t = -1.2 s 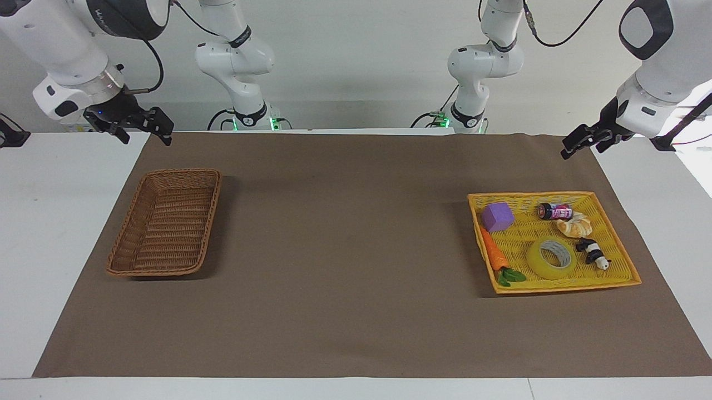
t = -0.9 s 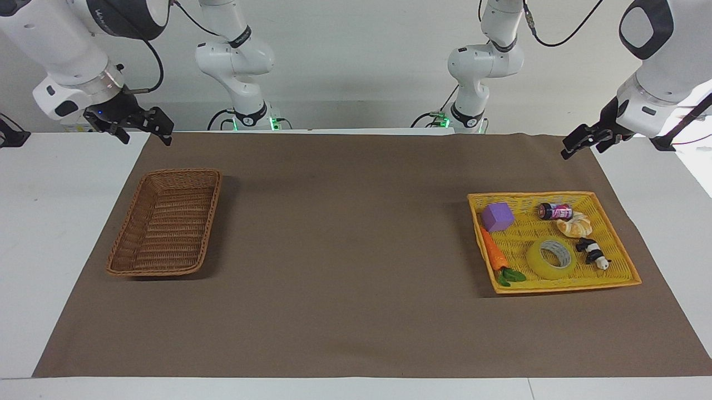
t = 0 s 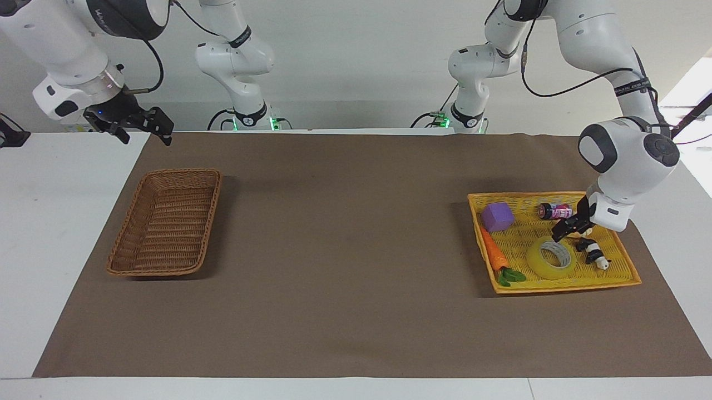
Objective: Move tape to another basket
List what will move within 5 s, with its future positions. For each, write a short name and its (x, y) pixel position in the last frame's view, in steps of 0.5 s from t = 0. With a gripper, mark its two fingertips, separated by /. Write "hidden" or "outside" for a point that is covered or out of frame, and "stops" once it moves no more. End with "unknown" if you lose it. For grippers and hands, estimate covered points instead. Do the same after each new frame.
yellow tape roll: (551, 258) (551, 258) (551, 256) (532, 245) (479, 225) (426, 210) stops
robot's left gripper: (557, 240)/(580, 232) (555, 252)/(573, 246) (555, 256)/(563, 253) (558, 247)/(564, 244) (476, 218)/(482, 215) (434, 211)/(440, 209) stops
robot's right gripper: (129, 141)/(168, 142) (129, 141)/(168, 142) (129, 141)/(168, 142) (129, 141)/(168, 142) (129, 141)/(168, 142) (155, 148)/(190, 144) (276, 193)/(295, 175) (362, 210)/(378, 196) (383, 208)/(399, 196) (400, 209)/(418, 197) (405, 210)/(417, 203)

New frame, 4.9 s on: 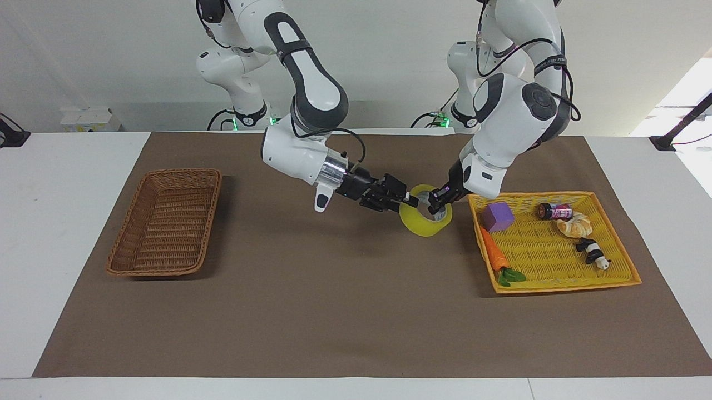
yellow tape roll: (425, 210) (425, 210) (424, 214) (354, 233) (221, 226) (165, 209) (176, 214) (173, 217) (161, 223) stops
robot's left gripper: (432, 212)/(438, 210) (432, 212)/(438, 210) (430, 202)/(449, 193) (516, 179)/(538, 165) (592, 178)/(607, 162) (602, 179)/(617, 163) (589, 181)/(609, 164) (579, 170)/(609, 158) (577, 165)/(609, 157) (566, 164)/(601, 158) (557, 167)/(593, 162)
robot's right gripper: (405, 210)/(417, 203) (405, 210)/(417, 203) (404, 212)/(416, 205) (339, 225)/(349, 218) (199, 218)/(206, 209) (151, 205)/(156, 194) (163, 211)/(168, 201) (153, 217)/(163, 203) (113, 221)/(142, 204) (91, 187)/(130, 178) (97, 147)/(138, 145)

